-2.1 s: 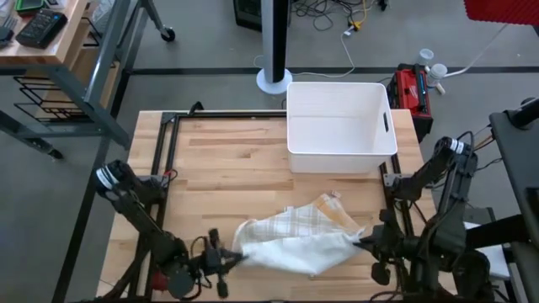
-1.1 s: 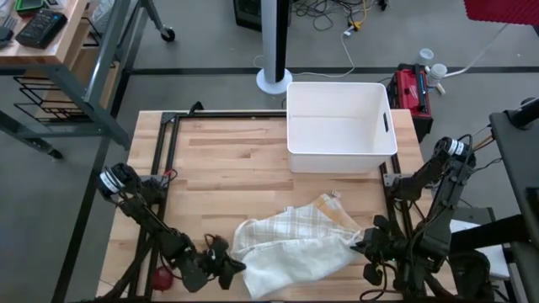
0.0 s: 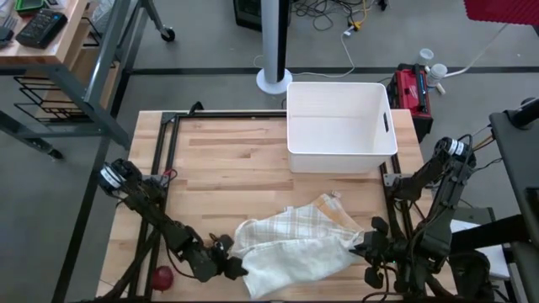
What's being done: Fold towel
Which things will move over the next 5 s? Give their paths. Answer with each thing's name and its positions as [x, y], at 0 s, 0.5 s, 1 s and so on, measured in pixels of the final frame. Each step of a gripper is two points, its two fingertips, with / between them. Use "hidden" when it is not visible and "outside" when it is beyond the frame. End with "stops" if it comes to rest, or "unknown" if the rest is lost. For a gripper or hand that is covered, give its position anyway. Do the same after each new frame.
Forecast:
white plaid towel: [291, 249] [292, 249] [295, 247] [301, 244] [310, 247] [301, 242] [292, 235] [297, 222] [303, 209] [302, 211] [298, 234]
robot's left gripper: [239, 271]/[247, 274] [252, 266]/[258, 270] [254, 260]/[254, 260] [239, 239]/[239, 239] [218, 237]/[218, 237] [150, 229]/[150, 229] [163, 218]/[163, 218] [197, 198]/[197, 199] [215, 170]/[215, 171] [217, 159]/[217, 159] [236, 224]/[236, 224]
robot's right gripper: [350, 250]/[350, 250] [350, 252]/[350, 252] [348, 253]/[348, 253] [358, 257]/[358, 257] [404, 262]/[404, 262] [456, 241]/[456, 241] [410, 225]/[410, 225] [397, 196]/[397, 196] [394, 162]/[394, 162] [376, 185]/[376, 185] [362, 242]/[362, 242]

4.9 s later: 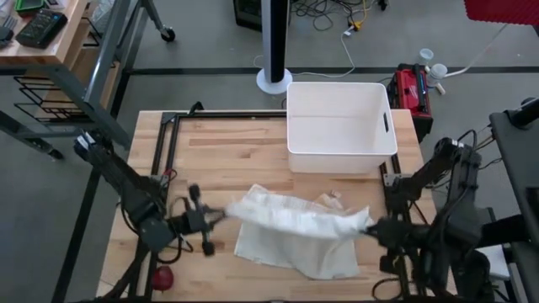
white plaid towel: [297, 233] [301, 237] [302, 240] [298, 243] [297, 244] [295, 244] [287, 248] [282, 251] [285, 241] [295, 221] [275, 240]
folded yellow towel: [324, 226] [324, 226] [324, 226] [324, 226] [324, 226] [323, 226] [320, 230] [325, 237] [338, 238] [354, 230] [345, 238]
folded striped towel: [327, 231] [327, 231] [327, 231] [327, 231] [327, 231] [325, 231] [323, 234] [323, 238] hidden [324, 242] [324, 242]
robot's left gripper: [233, 205]/[233, 205] [241, 245]/[241, 246] [243, 259]/[245, 270] [238, 262]/[240, 273] [243, 215]/[249, 222] [246, 209]/[252, 215] [247, 209]/[249, 211] [238, 213]/[238, 213] [207, 191]/[207, 191] [205, 197]/[205, 197] [202, 217]/[202, 217]
robot's right gripper: [361, 228]/[361, 228] [350, 274]/[350, 274] [360, 290]/[361, 282] [369, 266]/[375, 257] [365, 238]/[373, 232] [354, 235]/[360, 230] [349, 240]/[350, 239] [355, 244]/[355, 244] [361, 242]/[361, 242] [370, 228]/[370, 228] [367, 240]/[367, 240]

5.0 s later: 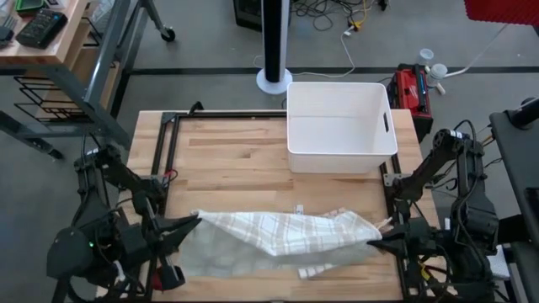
white plaid towel: [275, 240] [261, 236] [248, 231] [241, 230] [248, 220] [263, 202] [274, 208] [275, 213] [275, 213] [273, 210] [259, 191]
folded yellow towel: [345, 238] [333, 243] [321, 248] [310, 258] [311, 258] [320, 247] [322, 245] stops
robot's left gripper: [202, 217]/[202, 217] [193, 208]/[193, 208] [182, 192]/[182, 192] [182, 179]/[182, 179] [190, 170]/[190, 170] [213, 142]/[213, 142] [203, 126]/[203, 127] [207, 135]/[207, 135] [242, 187]/[242, 187] [277, 219]/[277, 225] [242, 196]/[244, 199]
robot's right gripper: [367, 240]/[367, 240] [355, 258]/[355, 258] [335, 256]/[335, 256] [321, 279]/[321, 279] [334, 243]/[334, 243] [335, 224]/[335, 224] [342, 222]/[346, 218] [339, 224]/[345, 212] [337, 228]/[341, 214] [336, 236]/[340, 222] [334, 236]/[339, 223]

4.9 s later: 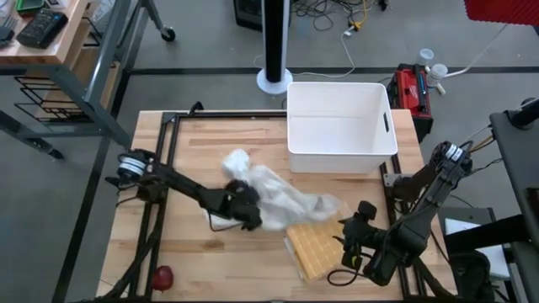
white plaid towel: [268, 196] [243, 180] stops
folded yellow towel: [323, 242] [323, 241] [328, 237] [338, 231] [348, 226] [355, 222] [355, 222] [355, 222] [355, 222] [353, 222] [320, 213]
folded striped towel: [324, 242] [324, 242] [328, 239] [338, 233] [348, 227] [354, 224] [354, 224] [354, 224] [354, 224] [353, 223] [324, 215]
robot's left gripper: [252, 203]/[255, 208] [225, 185]/[225, 186] [226, 185]/[226, 185] [224, 186]/[224, 186] [230, 193]/[231, 194] [230, 190]/[231, 192] [233, 189]/[235, 192] [270, 199]/[271, 203] [306, 216]/[306, 216] [330, 221]/[330, 221] [293, 211]/[293, 211]
robot's right gripper: [334, 236]/[338, 222] [327, 246]/[331, 237] [326, 241]/[328, 237] [351, 224]/[351, 223] [334, 207]/[338, 202] [309, 189]/[316, 181] [308, 191]/[315, 183] [324, 205]/[329, 195] [365, 226]/[370, 219] [377, 232]/[378, 232] [375, 233]/[375, 233]

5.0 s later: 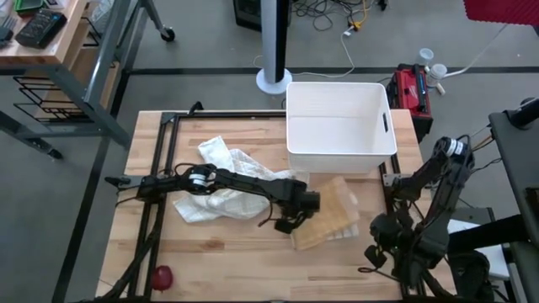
folded striped towel: [324, 215] [321, 215] [321, 215] [321, 215] [320, 216] [319, 216] [319, 217] [313, 218] [314, 219] [319, 218] [324, 215]
robot's left gripper: [293, 211]/[293, 211] [307, 209]/[307, 209] [314, 218]/[314, 218] [315, 219]/[315, 219] [316, 219]/[316, 219] [321, 220]/[321, 220] [310, 225]/[310, 225] [296, 218]/[296, 218] [268, 217]/[268, 217] [292, 223]/[292, 223] [291, 200]/[291, 200]
robot's right gripper: [375, 233]/[375, 233] [362, 227]/[363, 227] [354, 219]/[354, 219] [351, 214]/[351, 214] [338, 228]/[338, 228] [344, 231]/[344, 231] [348, 237]/[348, 237] [346, 233]/[346, 233] [347, 231]/[347, 231] [343, 228]/[343, 228] [330, 219]/[330, 219]

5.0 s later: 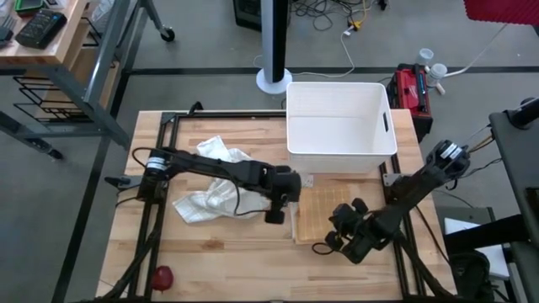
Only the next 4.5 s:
folded yellow towel: [324, 215] [328, 215] [338, 212] [348, 210] [355, 209] stops
folded striped towel: [324, 215] [327, 215] [337, 213] [348, 211] [355, 210] stops
robot's left gripper: [291, 200]/[291, 200] [271, 195]/[271, 195] [248, 174]/[248, 174] [240, 174]/[240, 174] [244, 186]/[244, 186] [238, 207]/[238, 208] [235, 191]/[235, 192] [220, 180]/[223, 184] [219, 190]/[225, 197] [236, 187]/[236, 187]
robot's right gripper: [330, 219]/[330, 219] [332, 220]/[332, 220] [344, 213]/[344, 213] [354, 207]/[354, 207] [327, 199]/[327, 199] [307, 194]/[307, 194] [289, 188]/[289, 188] [284, 186]/[284, 186] stops

